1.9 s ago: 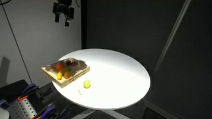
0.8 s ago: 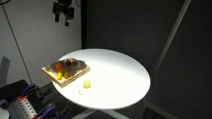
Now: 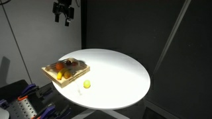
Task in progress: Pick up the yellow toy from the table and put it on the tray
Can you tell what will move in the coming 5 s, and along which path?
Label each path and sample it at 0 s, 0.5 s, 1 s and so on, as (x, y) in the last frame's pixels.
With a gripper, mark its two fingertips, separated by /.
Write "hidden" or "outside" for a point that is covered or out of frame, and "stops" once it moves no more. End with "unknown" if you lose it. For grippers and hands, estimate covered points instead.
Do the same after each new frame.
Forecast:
gripper: (66, 26)/(57, 23) (69, 27)/(60, 23) (78, 29)/(69, 25) (87, 34)/(78, 31) (92, 39)/(85, 36) (96, 45)/(89, 42) (97, 51)/(90, 47) (97, 52)/(89, 48) stops

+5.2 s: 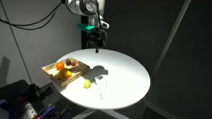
gripper: (96, 53)/(89, 49) (95, 56)/(88, 52) (94, 63)/(86, 59) (92, 69)/(85, 65) (91, 75)/(84, 70) (92, 78)/(82, 74) (92, 78)/(82, 76) (91, 77)/(80, 75) (90, 79)/(79, 75) (93, 78)/(82, 75) (93, 78)/(82, 75)

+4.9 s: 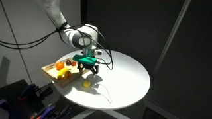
yellow toy lemon: (87, 84) (87, 84) (87, 84) (87, 84) (87, 84) (87, 84) (87, 84) (87, 84) (87, 84) (86, 79) (82, 73)
gripper: (93, 78)/(82, 75) (93, 78)/(82, 75) (92, 79)/(82, 76) (93, 80)/(82, 77) (93, 82)/(82, 79) (92, 83)/(82, 81) (92, 83)/(82, 81) (92, 85)/(83, 82) (90, 85)/(84, 83) (91, 80)/(84, 78) (87, 74)/(80, 72)

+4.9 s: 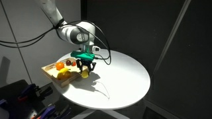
yellow toy lemon: (85, 74) (76, 70) (70, 69) (67, 66) (69, 63) (70, 63) (70, 62) (72, 62) (75, 62) (76, 66) (76, 69)
gripper: (89, 75)/(82, 73) (80, 71)/(73, 70) (73, 70)/(67, 68) (71, 67)/(65, 65) (72, 65)/(67, 63) (74, 64)/(69, 62) (74, 64)/(69, 62) (75, 63)/(70, 61) (78, 63)/(73, 62) (79, 65)/(75, 63) (81, 65)/(73, 62)

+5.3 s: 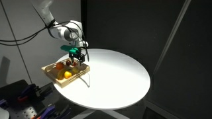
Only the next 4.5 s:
gripper: (81, 66)/(73, 63) (79, 64)/(71, 61) (75, 63)/(67, 60) (72, 62)/(64, 59) (70, 60)/(61, 57) (70, 56)/(61, 53) (70, 56)/(61, 52) (67, 55)/(59, 51) (67, 54)/(58, 50) (66, 53)/(57, 48)

